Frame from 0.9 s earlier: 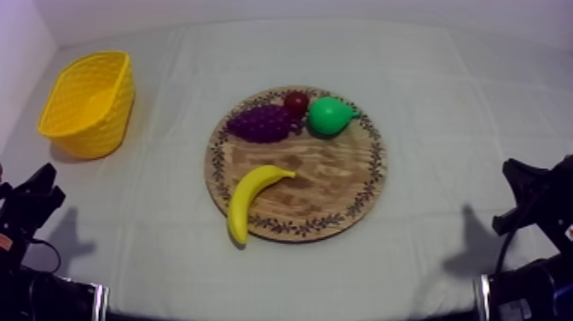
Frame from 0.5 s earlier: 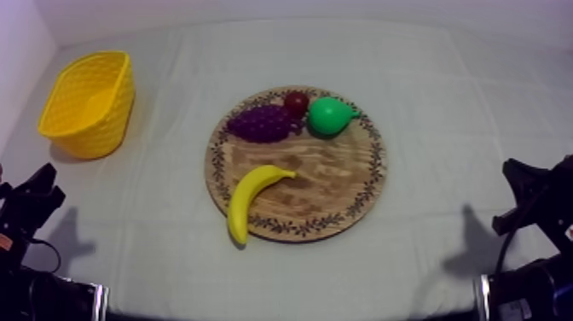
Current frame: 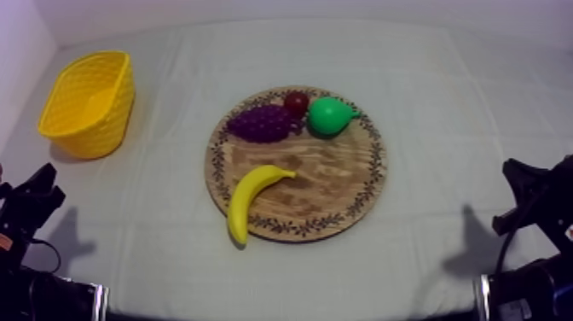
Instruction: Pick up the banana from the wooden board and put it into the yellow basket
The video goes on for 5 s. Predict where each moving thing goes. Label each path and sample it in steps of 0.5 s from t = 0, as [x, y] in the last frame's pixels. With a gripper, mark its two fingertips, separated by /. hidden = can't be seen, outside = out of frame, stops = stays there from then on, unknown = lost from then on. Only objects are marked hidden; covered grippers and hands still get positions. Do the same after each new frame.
robot's left gripper: [53, 169]/[53, 169] [55, 162]/[55, 162] [39, 90]/[40, 90] [105, 22]/[105, 22] [218, 139]/[219, 139] [209, 142]/[209, 141] [205, 154]/[205, 154] [186, 168]/[234, 175] [195, 160]/[238, 169] [194, 159]/[243, 169] [201, 178]/[246, 190]

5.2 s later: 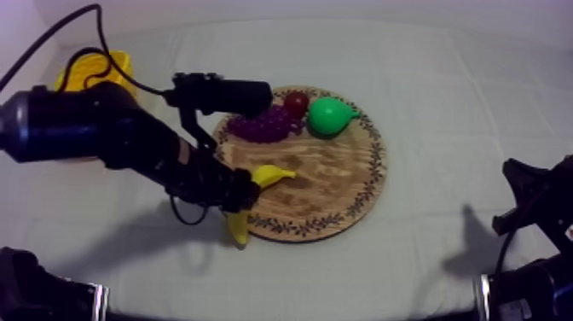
yellow banana: [251, 191] [251, 191] [254, 182] [243, 169] [176, 139] [109, 109] [87, 103] [92, 112] hidden hidden hidden
robot's left gripper: [208, 186]/[251, 200] [224, 195]/[261, 207] [235, 199]/[257, 203] [229, 169]/[252, 173] [133, 63]/[156, 59] [75, 78]/[93, 71] [76, 105]/[94, 96] [80, 112]/[102, 102] [86, 91]/[90, 90] [62, 117]/[63, 117] [61, 169]/[62, 169]

